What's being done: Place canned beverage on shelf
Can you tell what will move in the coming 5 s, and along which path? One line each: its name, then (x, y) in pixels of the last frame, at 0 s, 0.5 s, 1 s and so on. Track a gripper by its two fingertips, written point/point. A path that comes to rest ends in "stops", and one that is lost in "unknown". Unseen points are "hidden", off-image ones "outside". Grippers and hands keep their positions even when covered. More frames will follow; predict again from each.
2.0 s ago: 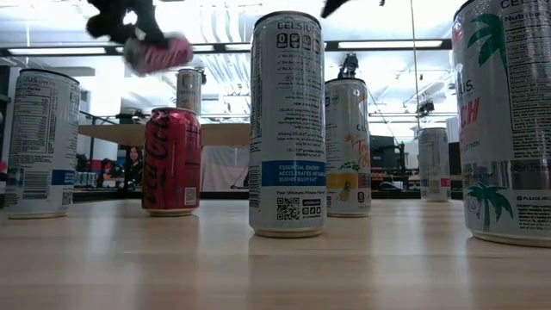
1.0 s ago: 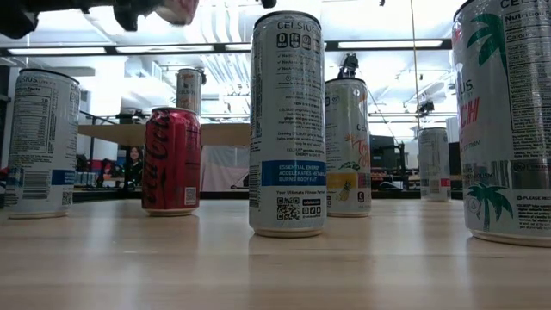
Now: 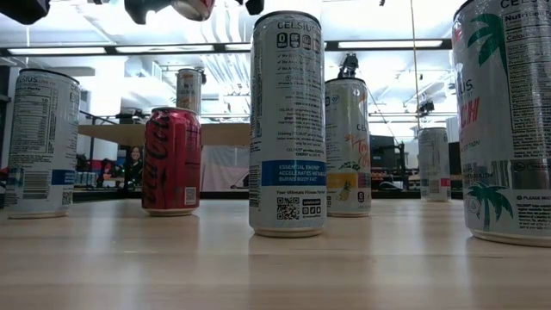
red soda can: (195, 2) (220, 8) (232, 47) (244, 87) (248, 96) (254, 98) (257, 98) (257, 98) (260, 99) hidden hidden
robot's left gripper: outside outside outside outside outside (139, 16)/(146, 4) (158, 26)/(159, 18) (164, 9)/(160, 4) stops
robot's right gripper: outside outside (218, 72)/(237, 82) (228, 91)/(249, 95) (229, 97)/(254, 101) (238, 82)/(266, 87) (233, 26)/(253, 45) (241, 55)/(243, 57) (247, 83)/(248, 83) (252, 84)/(252, 84) (256, 86)/(256, 86)

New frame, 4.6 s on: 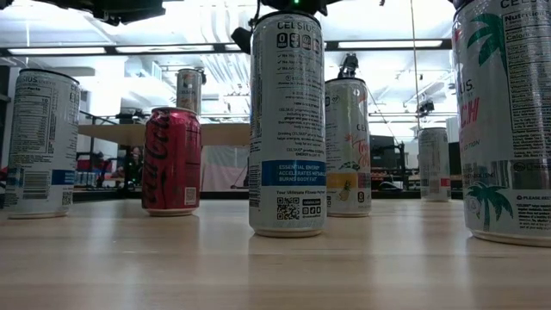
robot's left gripper: (165, 12)/(162, 6) (165, 13)/(162, 6) (165, 14)/(162, 4) (178, 30)/(176, 17) (187, 30)/(187, 16) (187, 29)/(187, 15) (187, 28)/(187, 15) (187, 28)/(187, 14) stops
robot's right gripper: (253, 85)/(253, 85) (257, 87)/(257, 87) (253, 76)/(253, 76) (264, 47)/(264, 47) (283, 69)/(283, 69) (289, 96)/(289, 96) (278, 94)/(278, 94) (276, 75)/(277, 75) (264, 79)/(264, 79) (267, 83)/(267, 83) (270, 74)/(270, 74)

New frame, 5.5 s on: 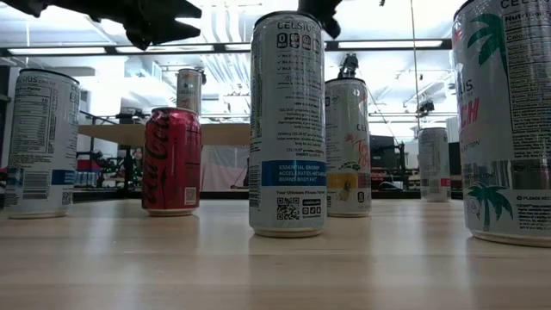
white and blue Celsius can: (42, 144) (42, 144) (42, 144) (42, 144) (42, 144) (42, 144) (42, 144) (76, 110) (133, 53) (182, 7) (198, 10)
robot's left gripper: (199, 31)/(200, 15) (204, 21)/(200, 1) (97, 53)/(77, 29) (73, 64)/(46, 38) (79, 78)/(46, 58) (78, 91)/(44, 75) (68, 114)/(37, 105) (79, 82)/(51, 68) outside outside outside
robot's right gripper: (285, 37)/(285, 37) (303, 19)/(303, 19) (312, 12)/(313, 12) (310, 10)/(310, 10) (310, 10)/(310, 10) (310, 10)/(310, 11) (310, 14)/(310, 14) (308, 20)/(308, 20) outside outside outside/(228, 29)

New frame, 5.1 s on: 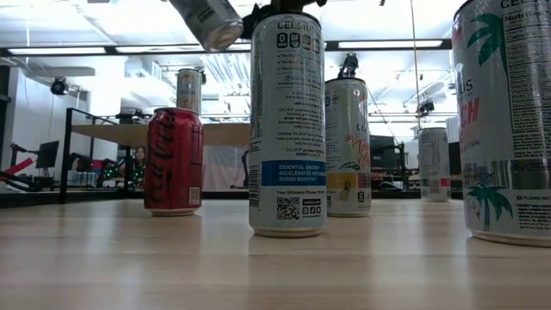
white and blue Celsius can: (201, 10) (212, 11) (228, 9) (251, 6) (248, 6) (246, 7) (246, 7) (244, 7) (240, 6) (219, 1) hidden
robot's right gripper: outside/(226, 34) (214, 6)/(214, 35) (233, 9)/(234, 32) (253, 6)/(260, 22) (236, 0)/(250, 15) (231, 15)/(248, 24) (233, 19)/(252, 26) (234, 21)/(252, 28) (230, 21)/(252, 29) (226, 18)/(249, 29) outside

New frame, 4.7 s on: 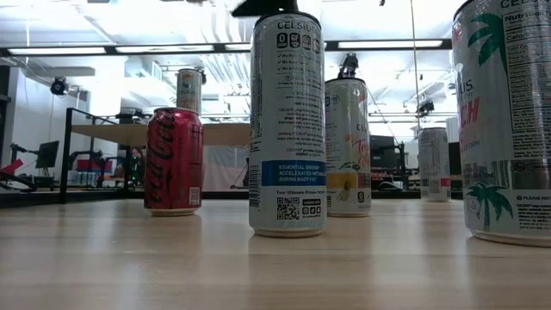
white and blue Celsius can: hidden hidden hidden hidden (223, 0) (235, 4) (245, 8) (245, 8) (241, 13) (218, 37) (202, 56)
robot's left gripper: outside outside outside outside outside outside outside outside outside (210, 7)/outside (201, 42)/(208, 37)
robot's right gripper: outside/(234, 18) outside outside outside outside (237, 25)/(256, 29) (235, 23)/(255, 26) stops

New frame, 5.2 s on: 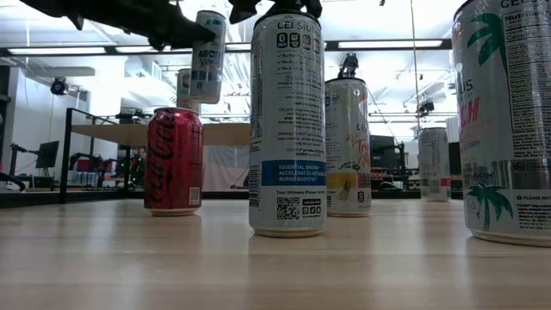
white and blue Celsius can: (208, 57) (209, 71) (209, 79) (217, 84) stops
robot's left gripper: (208, 42)/(212, 37) (211, 55)/(213, 50) (210, 64)/(213, 59) (217, 73)/(221, 68) (215, 75)/(222, 68) (199, 56)/(205, 45) (186, 28)/(185, 21) (174, 19)/(174, 19) (165, 13)/(165, 13) stops
robot's right gripper: (233, 23)/(258, 27) (236, 16)/(260, 19) (230, 7)/(254, 13) (230, 6)/(254, 12) (230, 9)/(254, 15) (244, 8)/(261, 12) (248, 4)/(248, 4) (229, 18)/(229, 18) (228, 36)/(228, 36) (223, 49)/(223, 49) (221, 53)/(221, 53)

